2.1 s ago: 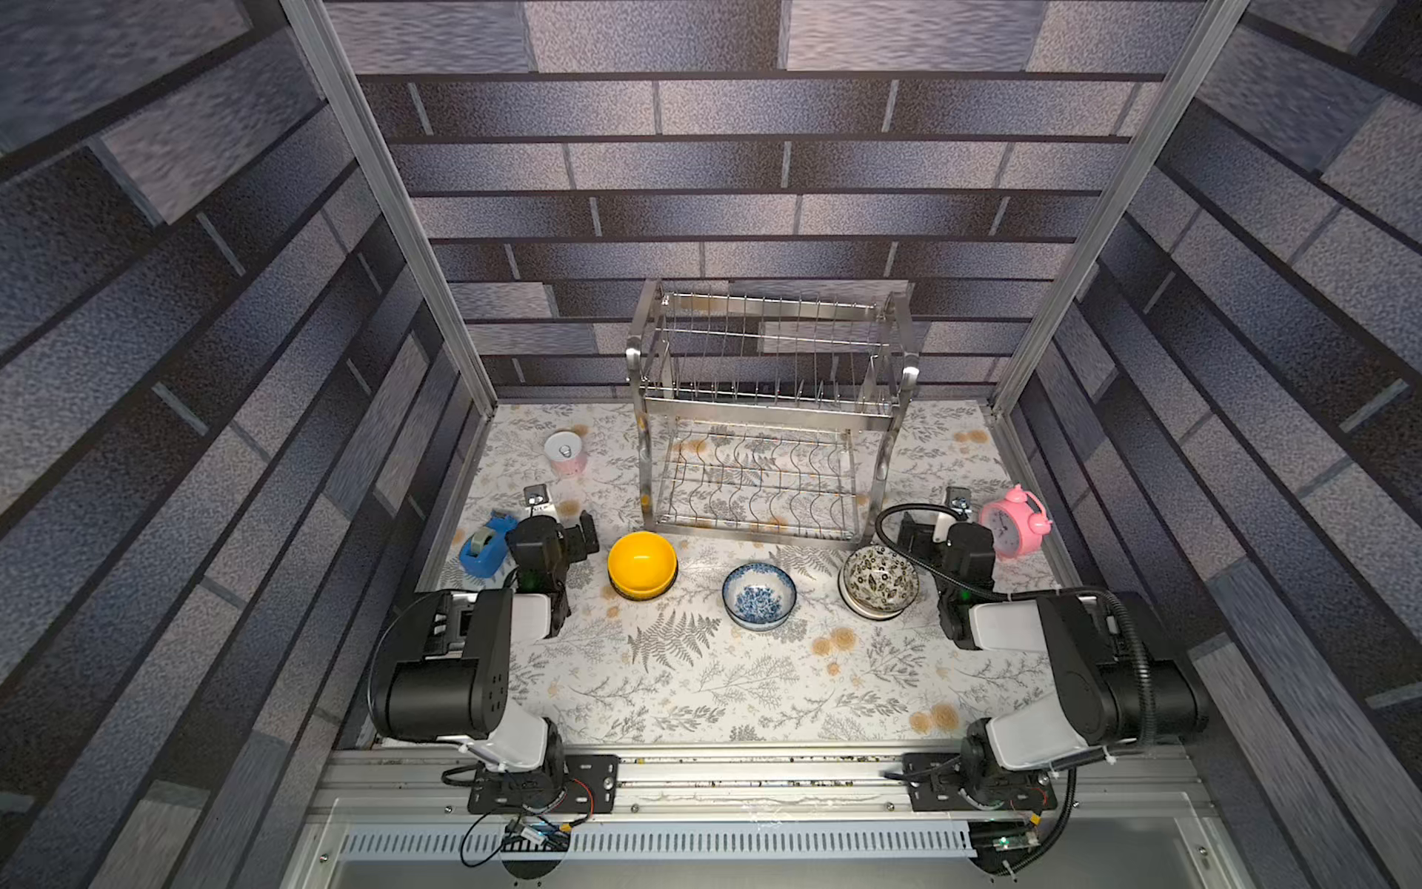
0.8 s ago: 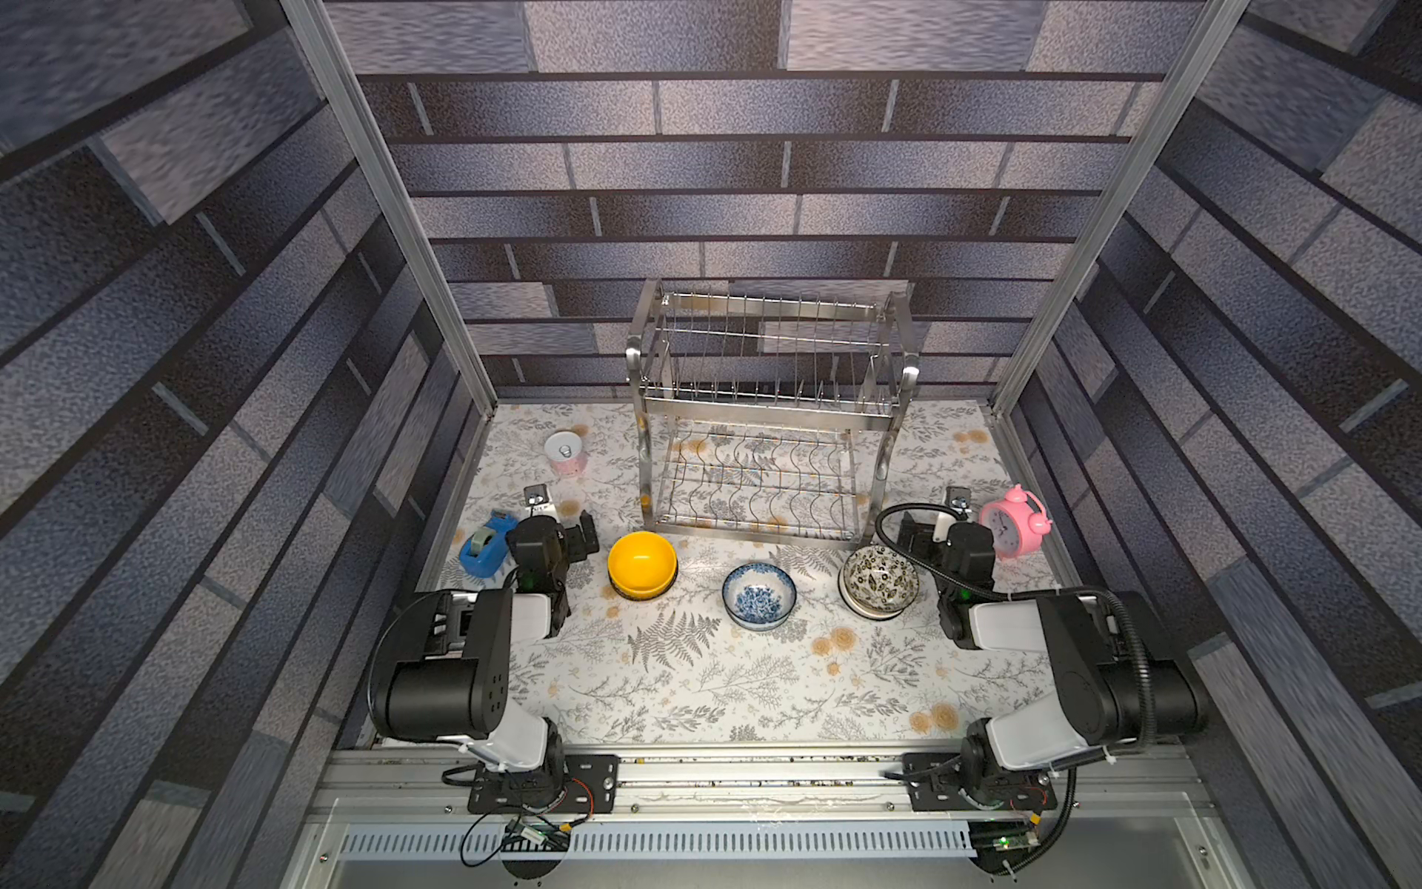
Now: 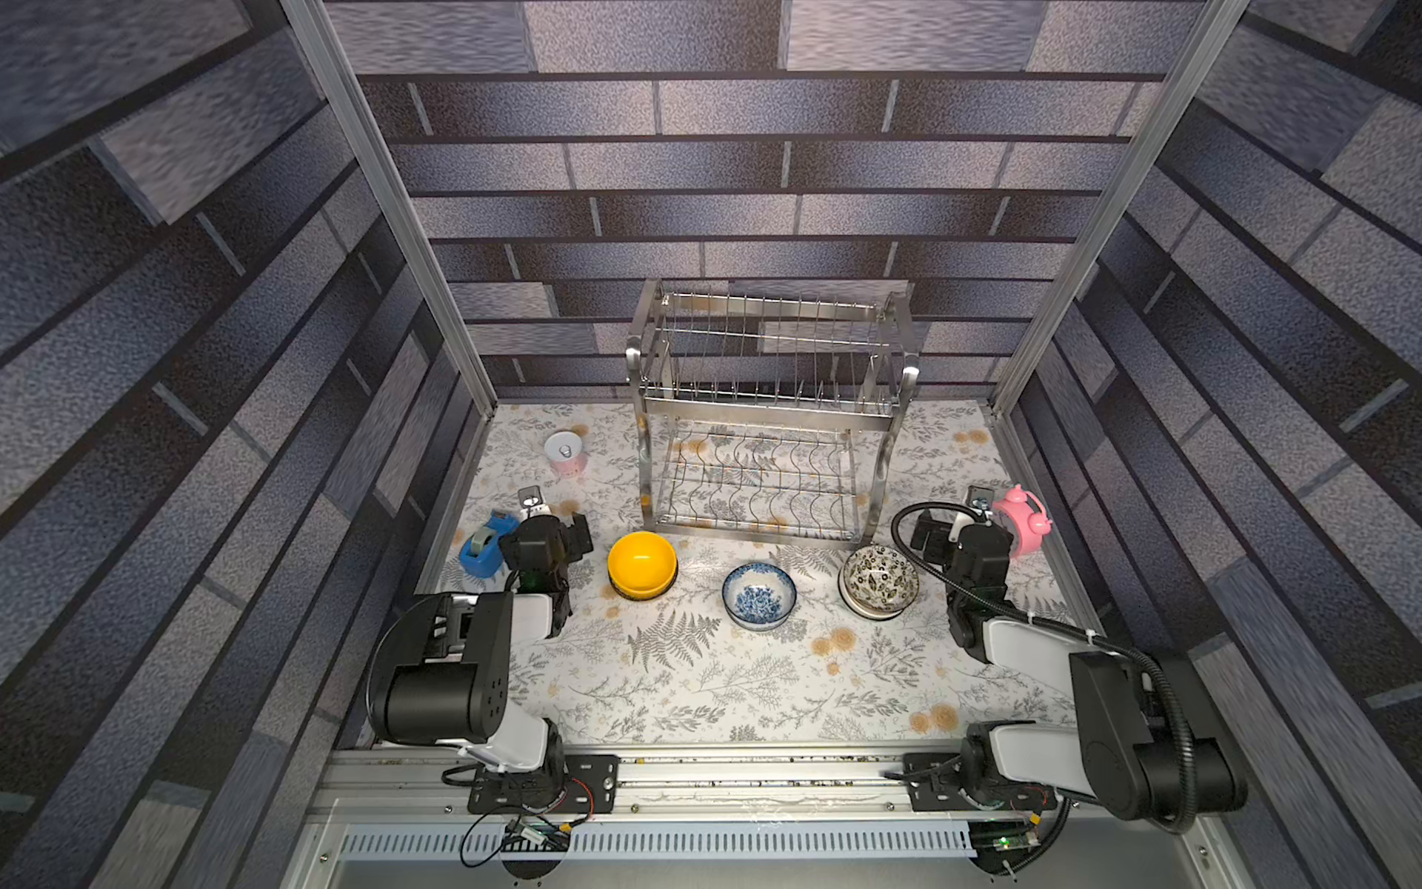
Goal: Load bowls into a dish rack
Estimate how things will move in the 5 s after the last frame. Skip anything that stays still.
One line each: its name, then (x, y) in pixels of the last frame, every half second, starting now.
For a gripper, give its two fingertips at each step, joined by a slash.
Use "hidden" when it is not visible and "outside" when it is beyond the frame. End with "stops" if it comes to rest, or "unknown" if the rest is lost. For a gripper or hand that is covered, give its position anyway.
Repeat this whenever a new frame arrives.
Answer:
robot's left gripper: (520, 530)/(573, 516) (503, 523)/(558, 503) (551, 523)/(603, 500) (582, 539)/(634, 524) (594, 559)/(644, 542) (594, 576)/(643, 555) (574, 603)/(619, 572) (565, 616)/(602, 578) (560, 617)/(592, 574) stops
robot's right gripper: (927, 510)/(985, 522) (938, 495)/(996, 512) (915, 506)/(970, 517) (877, 529)/(928, 530) (793, 545)/(840, 526) (720, 555)/(765, 522) (645, 576)/(679, 538) (622, 586)/(639, 562) (624, 595)/(635, 581) (622, 595)/(629, 585) (619, 588)/(622, 585)

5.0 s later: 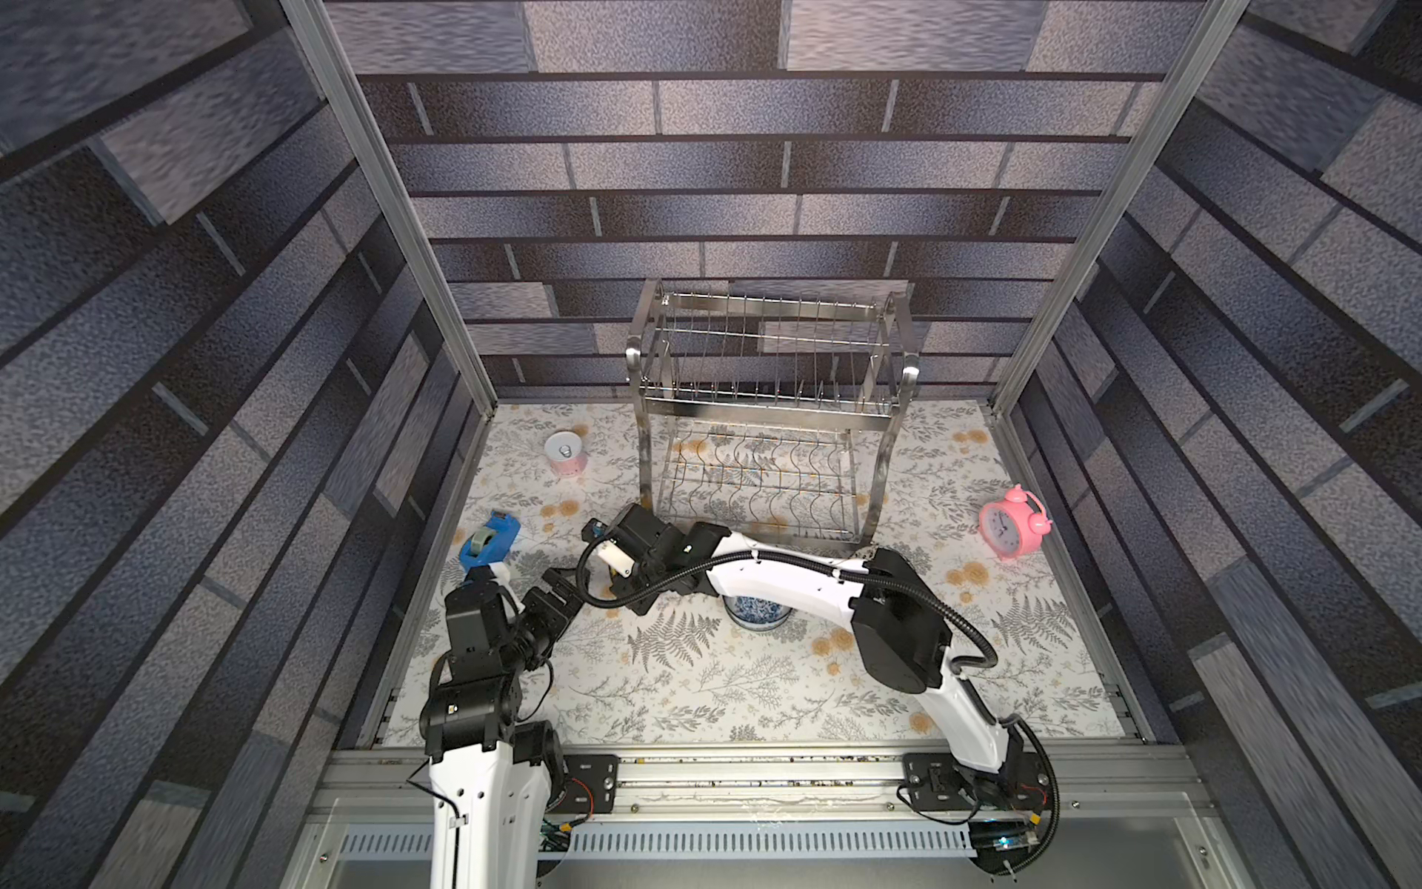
yellow bowl: (642, 565) hidden hidden (642, 565) (642, 564) (642, 562) (642, 556) (653, 549) (682, 544) (702, 528) (711, 514)
robot's left gripper: (559, 616)/(587, 572) (559, 612)/(586, 569) (558, 611)/(584, 568) (556, 611)/(583, 567) (556, 612)/(582, 569) (555, 613)/(581, 568) (559, 608)/(585, 566) (579, 573)/(609, 541) (619, 553)/(657, 535) (645, 541)/(686, 532) (653, 539)/(696, 532)
robot's right gripper: (619, 588)/(622, 585) (619, 588)/(622, 584) (620, 588)/(622, 584) (619, 586)/(621, 583) (616, 583)/(619, 581) (616, 582)/(619, 580) (617, 577)/(619, 575) (621, 562)/(624, 560) (670, 548)/(673, 547) (690, 513)/(692, 514) (706, 495)/(707, 496)

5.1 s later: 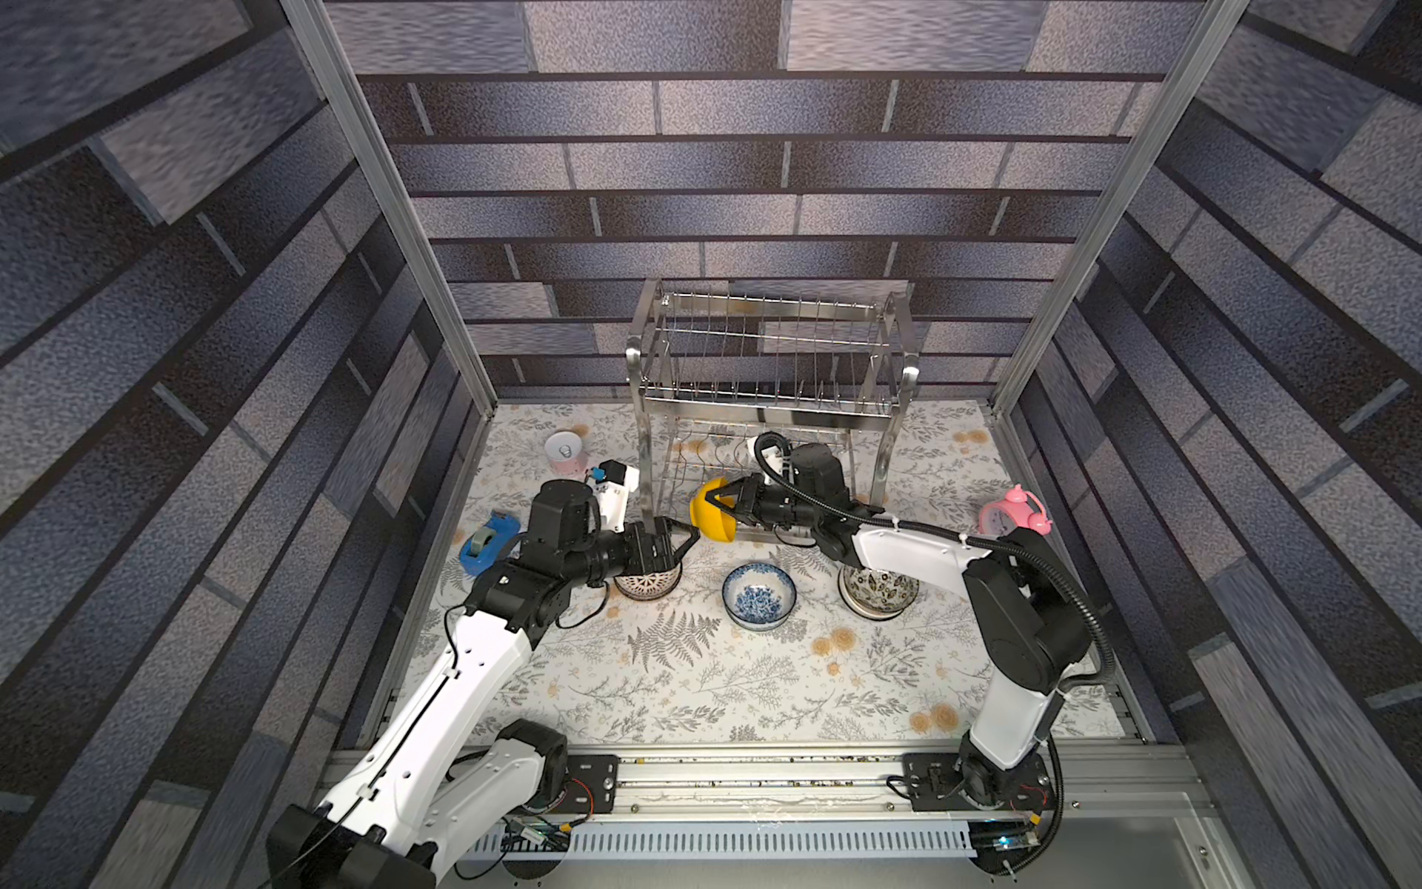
yellow bowl: (713, 511) (720, 491) (700, 469) (691, 454) (687, 443) stops
robot's left gripper: (655, 539)/(698, 534) (664, 540)/(708, 538) (659, 536)/(705, 534) (654, 537)/(700, 534) (653, 540)/(699, 538) (651, 540)/(699, 538) (647, 539)/(695, 535) (633, 533)/(681, 527) (628, 533)/(676, 525) (608, 542)/(659, 530) (577, 571)/(626, 548)
robot's right gripper: (709, 494)/(710, 496) (715, 473)/(716, 474) (699, 450)/(699, 452) (696, 430)/(697, 432) (689, 418)/(689, 420) (695, 416)/(695, 419) (700, 426)/(704, 441) (714, 436)/(723, 457) (720, 473)/(740, 489) (704, 532)/(738, 531) (666, 564)/(704, 545)

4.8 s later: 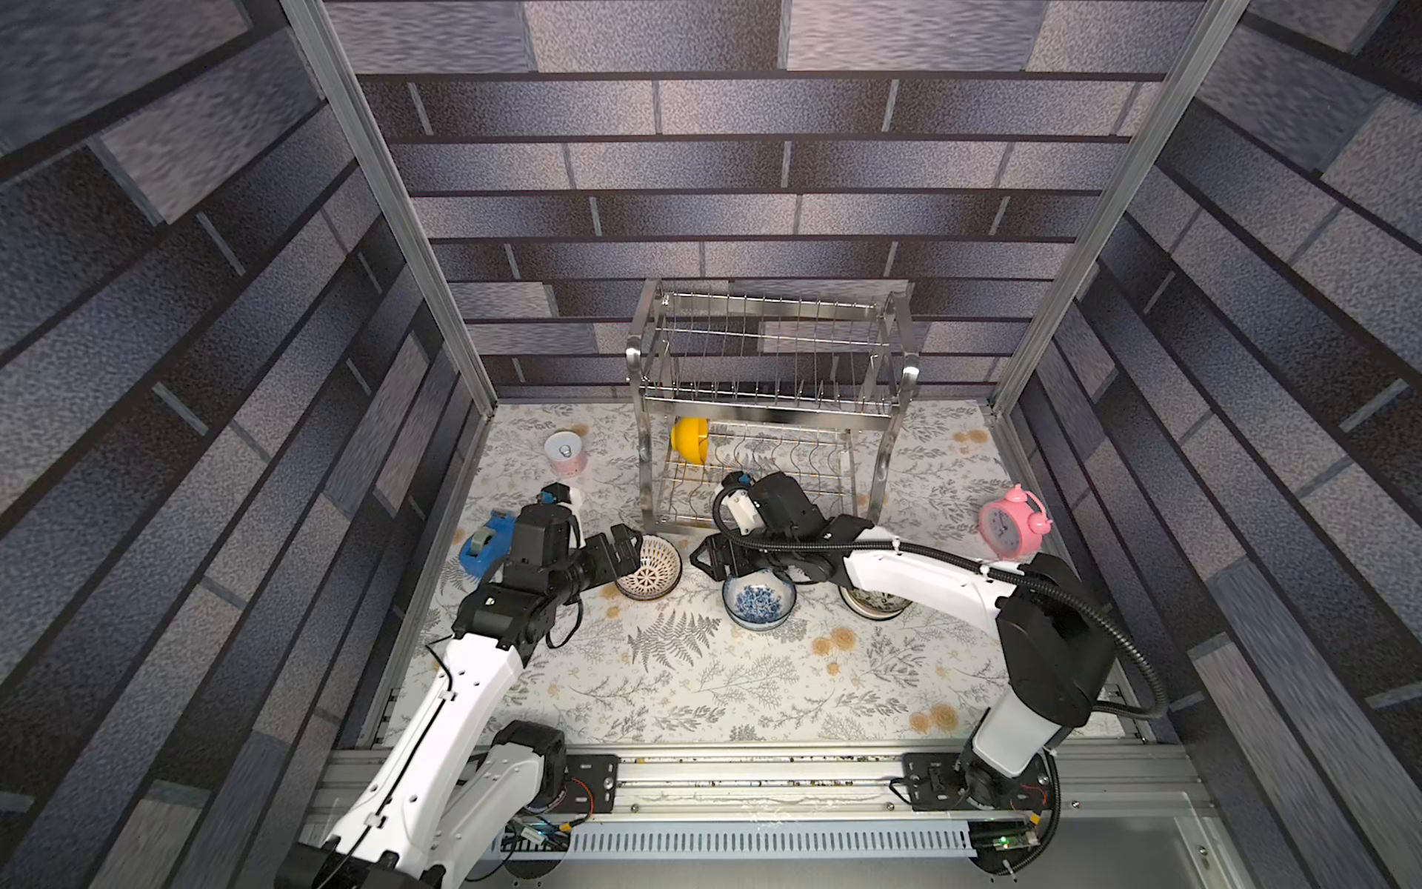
white bowl with brown pattern: (647, 569) (647, 569) (647, 569) hidden hidden hidden hidden (651, 556) (679, 548) (713, 531) (729, 515)
robot's left gripper: (589, 556)/(640, 538) (566, 582)/(612, 554) (558, 591)/(598, 559) (555, 594)/(594, 561) (555, 595)/(592, 561) (554, 595)/(591, 560) (555, 595)/(592, 561) (563, 585)/(599, 554) (595, 554)/(630, 532) (628, 540)/(667, 528) (649, 532)/(688, 527)
robot's right gripper: (691, 561)/(728, 549) (637, 578)/(672, 552) (622, 606)/(644, 583) (619, 602)/(636, 584) (622, 598)/(629, 589) (620, 591)/(623, 587) (621, 591)/(624, 587) (612, 575)/(616, 572) (653, 546)/(657, 544) (703, 528)/(706, 528) (726, 499)/(728, 500)

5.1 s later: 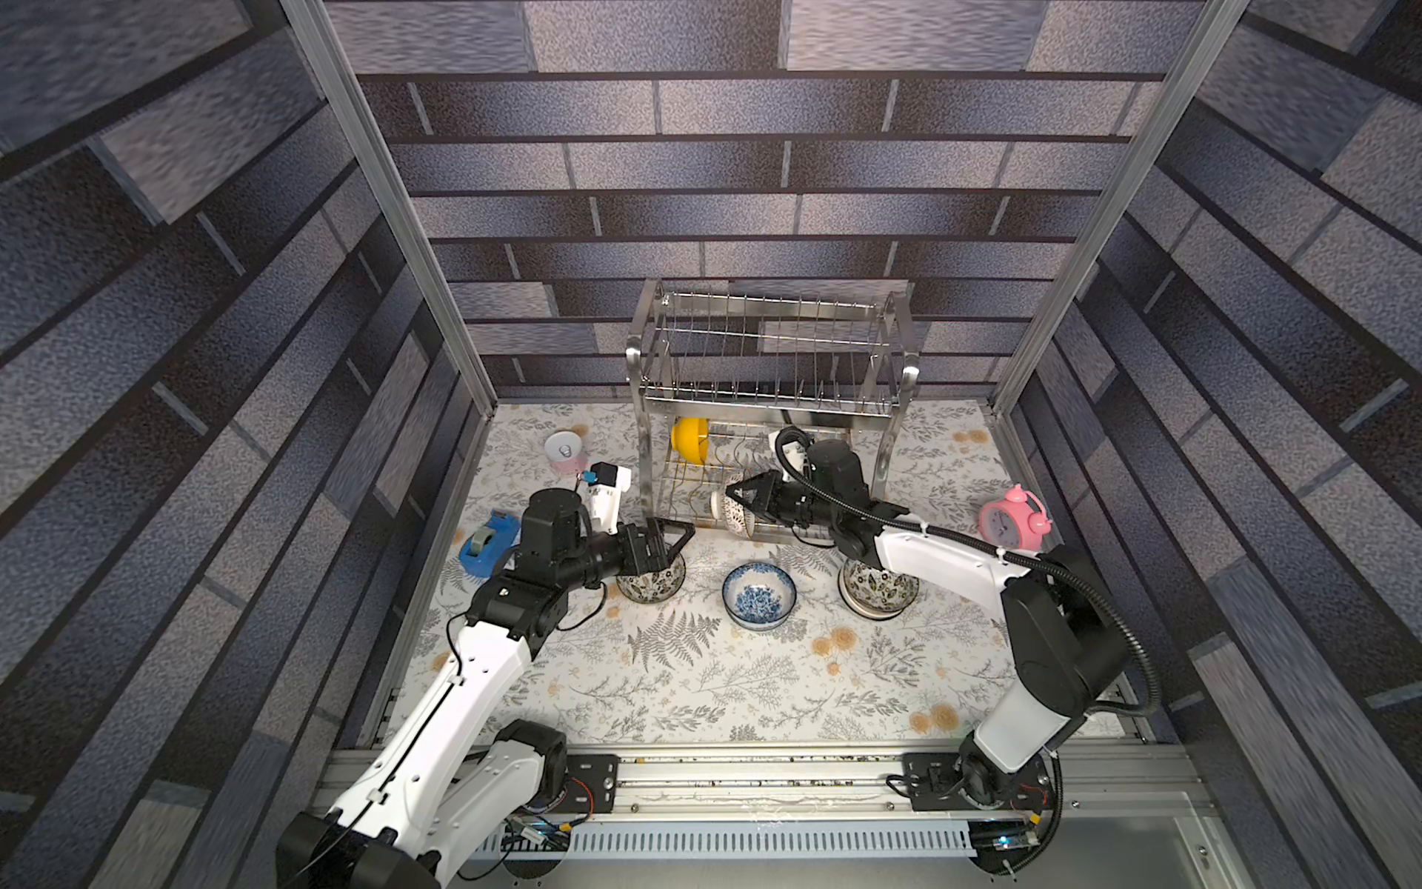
white bowl with brown pattern: (733, 511) (731, 498) (726, 473) (720, 456) (717, 445) stops
robot's right gripper: (729, 489)/(731, 491) (731, 480)/(733, 481) (730, 454)/(732, 456) (724, 433)/(725, 435) (724, 416)/(725, 418) (719, 415)/(719, 417) (715, 414)/(715, 416) (714, 415)/(714, 417) (716, 420)/(716, 423) (716, 426)/(719, 435) (724, 427)/(729, 442)

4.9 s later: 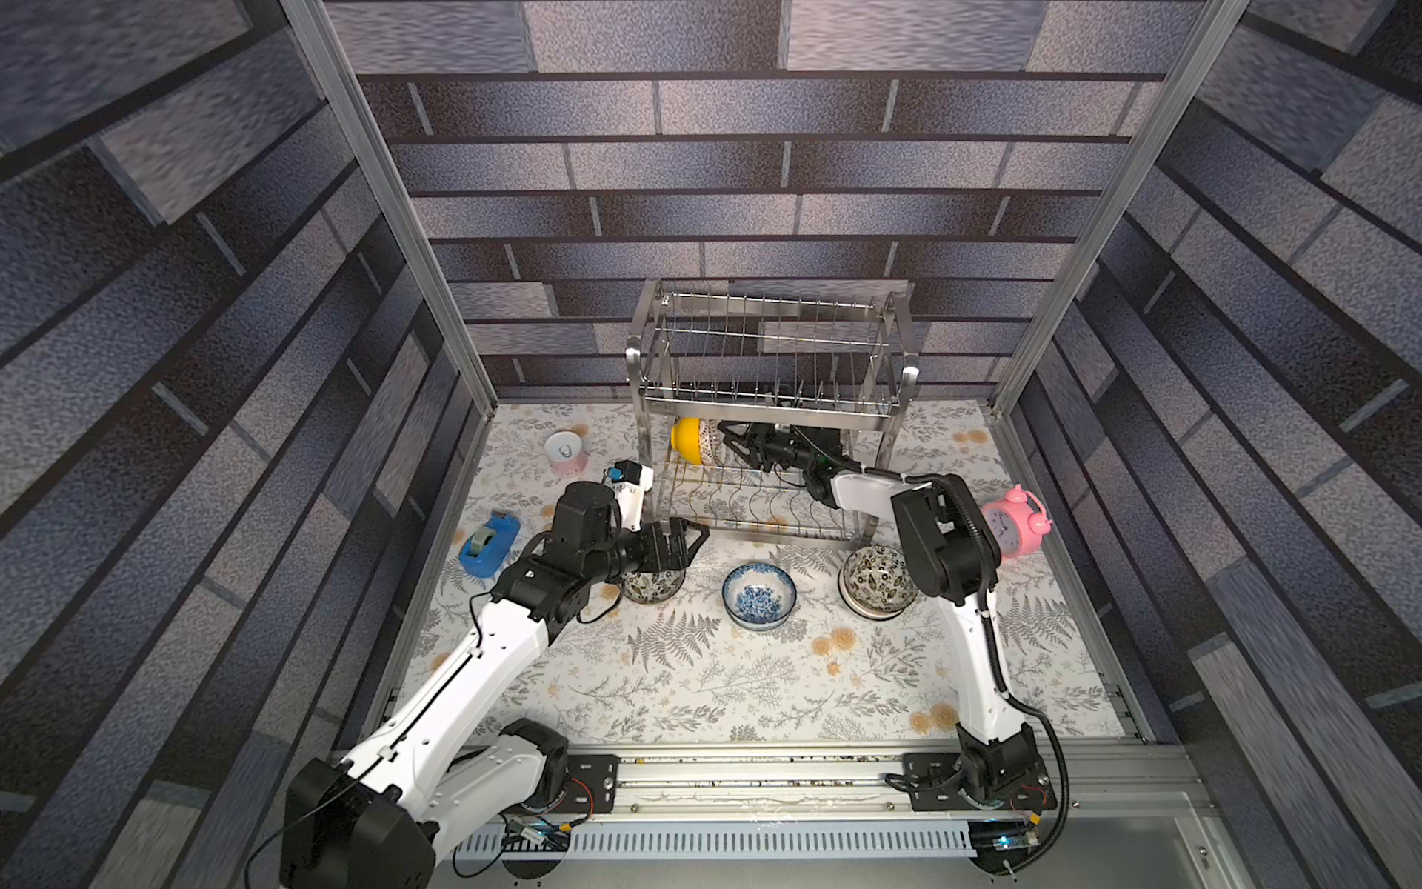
robot's left gripper: (663, 534)/(708, 532) (654, 532)/(700, 529) (653, 529)/(698, 526) (655, 523)/(700, 520) (647, 527)/(692, 524) (624, 547)/(669, 538) (598, 574)/(642, 555) (568, 599)/(609, 570) (559, 610)/(597, 576) stops
robot's right gripper: (720, 425)/(725, 438) (733, 446)/(742, 465) (741, 464)/(759, 482) (742, 500)/(771, 513) (729, 534)/(766, 534) (707, 533)/(750, 517) (654, 563)/(697, 527) (631, 590)/(663, 554) (619, 607)/(643, 575) (627, 609)/(640, 592) (632, 600)/(635, 594)

